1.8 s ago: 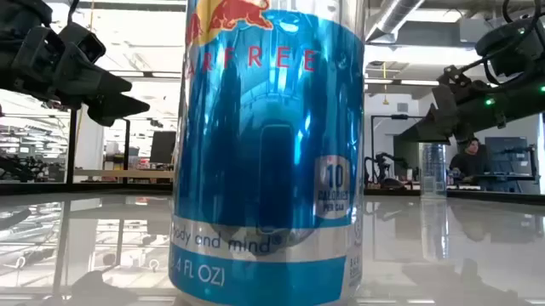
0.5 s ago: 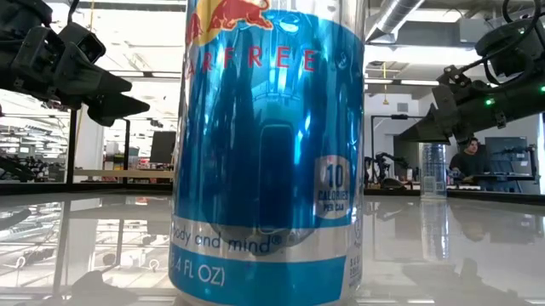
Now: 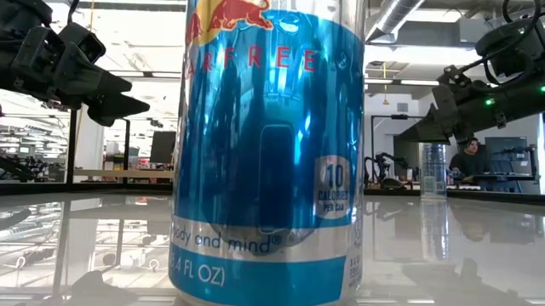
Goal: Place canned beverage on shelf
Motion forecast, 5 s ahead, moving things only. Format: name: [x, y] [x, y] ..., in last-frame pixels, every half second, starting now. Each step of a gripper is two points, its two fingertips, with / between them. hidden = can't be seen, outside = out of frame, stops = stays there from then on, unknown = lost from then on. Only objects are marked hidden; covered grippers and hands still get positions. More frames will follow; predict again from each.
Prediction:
robot's left gripper: [146, 107]/[128, 89] [146, 107]/[128, 89] [146, 107]/[129, 88] [150, 101]/[140, 82] [151, 84]/[153, 60] [153, 71]/[151, 45] [175, 69]/[172, 47] [185, 81]/[186, 66] stops
robot's right gripper: [399, 139]/[399, 140] [399, 139]/[400, 140] [399, 139]/[399, 140] [382, 96]/[382, 97] [375, 57]/[375, 58] [371, 25]/[370, 27] [310, 30]/[311, 35] [270, 43]/[267, 52] [266, 53]/[259, 70] [266, 69]/[261, 85] [271, 81]/[267, 96]

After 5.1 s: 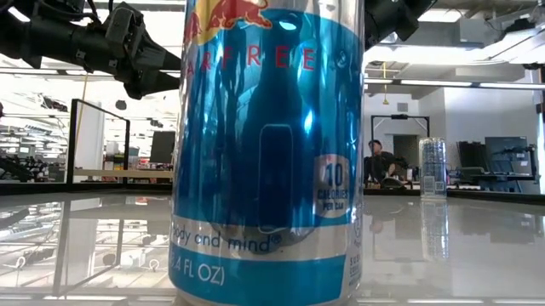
robot's left gripper: [185, 82]/[186, 67] [185, 84]/[185, 68] [184, 86]/[185, 71] [184, 88]/[184, 73] [184, 89]/[184, 75] [184, 88]/[183, 77] stops
robot's right gripper: [271, 82]/[267, 97] [268, 86]/[264, 100] [262, 81]/[259, 91] [244, 25]/[245, 36] [261, 43]/[263, 51] [245, 78]/[249, 86] [252, 109]/[256, 117] stops

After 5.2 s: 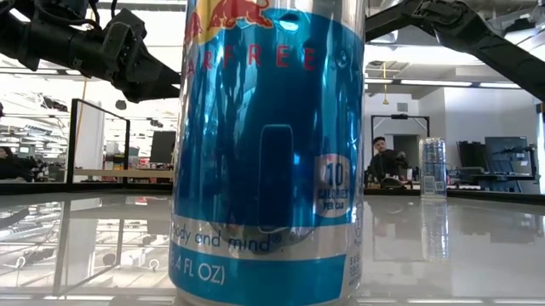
robot's right gripper: [252, 113]/[257, 119] [251, 113]/[255, 120] [254, 118]/[259, 123] [253, 118]/[255, 121] [256, 119]/[256, 121] [258, 120]/[258, 123] [258, 121]/[258, 124] [259, 103]/[260, 106] [277, 97]/[275, 102] [273, 106]/[273, 106] [270, 108]/[270, 108]

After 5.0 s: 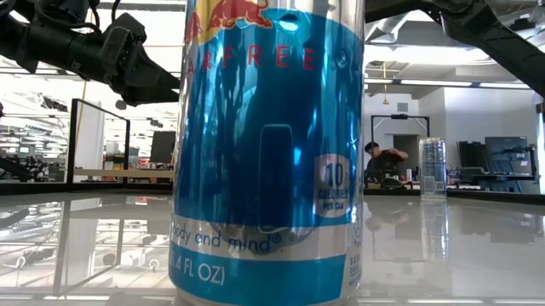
robot's right gripper: [270, 108]/[270, 108] [272, 109]/[272, 109] [310, 78]/[310, 78] [353, 31]/[352, 33] [370, 59]/[370, 60] [409, 39]/[409, 40] outside [342, 37]/[342, 38] [313, 94]/[315, 100] [309, 109]/[311, 120] [305, 119]/[308, 126]

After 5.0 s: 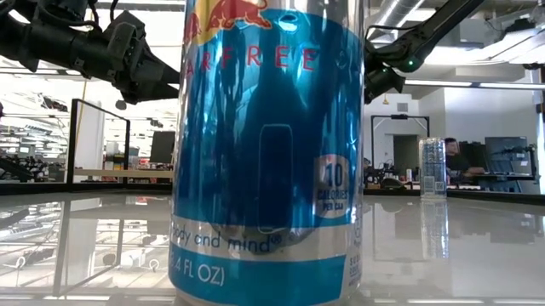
robot's left gripper: [182, 92]/[184, 80] [182, 92]/[184, 80] [182, 92]/[184, 80] [182, 92]/[184, 80] [182, 93]/[184, 81] [182, 94]/[184, 80] [182, 94]/[184, 80] [182, 93]/[184, 79] [178, 105]/[179, 94] stops
robot's right gripper: [305, 119]/[308, 126] [302, 122]/[305, 127] [302, 124]/[306, 129] [299, 137]/[304, 141] [300, 136]/[304, 139] [307, 114]/[312, 115] [305, 20]/[311, 25] [249, 16]/[254, 23] [210, 84]/[216, 90] [213, 102]/[219, 107] [213, 104]/[220, 110]

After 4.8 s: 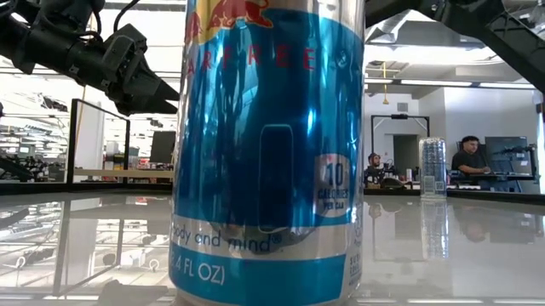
robot's left gripper: [176, 108]/[178, 97] [176, 108]/[178, 96] [186, 101]/[190, 90] [215, 127]/[222, 125] [218, 136]/[218, 136] [214, 138]/[214, 138] [211, 137]/[211, 137] [215, 130]/[215, 130] [223, 130]/[223, 130] [229, 140]/[229, 140] [222, 146]/[222, 146]
robot's right gripper: [214, 105]/[219, 111] [216, 101]/[224, 110] [272, 44]/[272, 59] [337, 25]/[328, 46] [360, 42]/[349, 59] [356, 42]/[347, 58] [355, 41]/[346, 57] [355, 40]/[345, 56] [350, 36]/[342, 51] stops

